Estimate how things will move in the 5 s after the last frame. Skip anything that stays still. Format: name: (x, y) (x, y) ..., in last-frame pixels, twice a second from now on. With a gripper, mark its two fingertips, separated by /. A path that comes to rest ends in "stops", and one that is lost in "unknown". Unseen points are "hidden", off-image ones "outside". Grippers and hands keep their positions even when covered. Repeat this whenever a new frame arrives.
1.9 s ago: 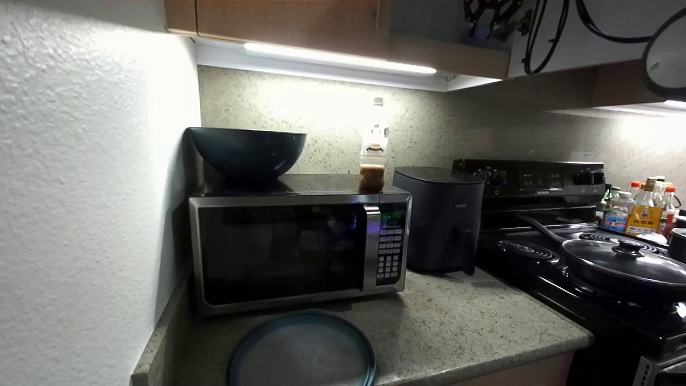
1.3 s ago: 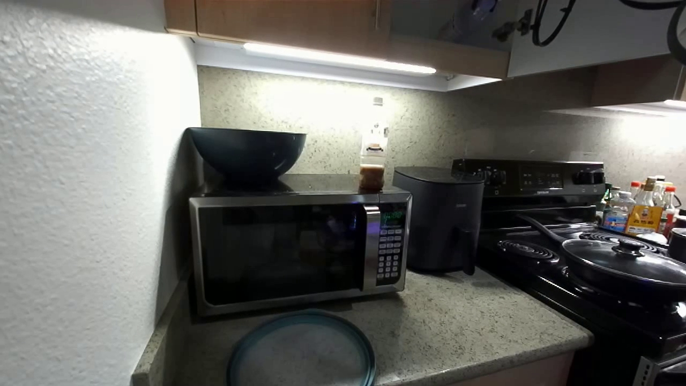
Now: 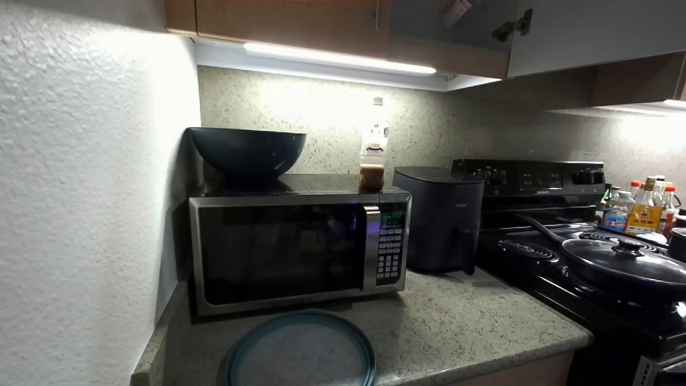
clear Evian water bottle: (465, 3) (466, 6) (469, 0) (469, 7) (469, 15) (470, 22) (479, 31) (464, 51) (447, 82) (439, 100) (433, 123)
gripper: outside outside outside outside outside outside outside outside (481, 45)/(460, 45) (472, 63)/(451, 63) (465, 83)/(445, 82)

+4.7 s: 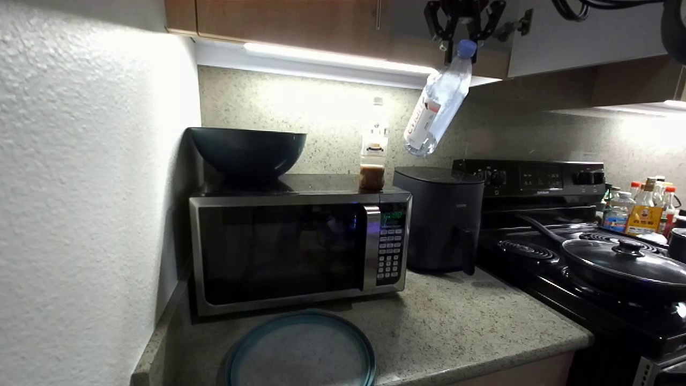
clear Evian water bottle: (438, 102) (430, 140) (444, 149) (459, 154) (474, 160) (464, 173) (448, 188) (447, 178) (446, 168) (432, 131) (431, 122)
gripper: (472, 65)/(451, 65) (460, 103)/(440, 103) (476, 107)/(455, 107) (530, 69)/(506, 71) (504, 109)/(481, 111) (493, 123)/(471, 125) (477, 137)/(456, 138) (470, 124)/(447, 123) (473, 118)/(450, 118) (466, 62)/(437, 64) (462, 56)/(434, 58)

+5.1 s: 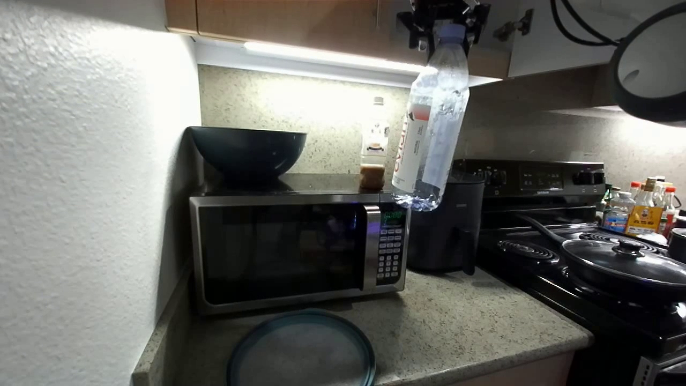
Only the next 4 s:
clear Evian water bottle: (432, 122) (401, 92) (365, 78) (383, 108) (376, 123) (353, 120) (338, 129) (338, 165) (338, 191)
gripper: (463, 57)/(434, 60) (431, 8)/(401, 19) outside (382, 48)/(367, 57) (380, 79)/(366, 82) (364, 86)/(348, 83) (351, 82)/(335, 77) (346, 113)/(329, 109) (360, 111)/(325, 105)

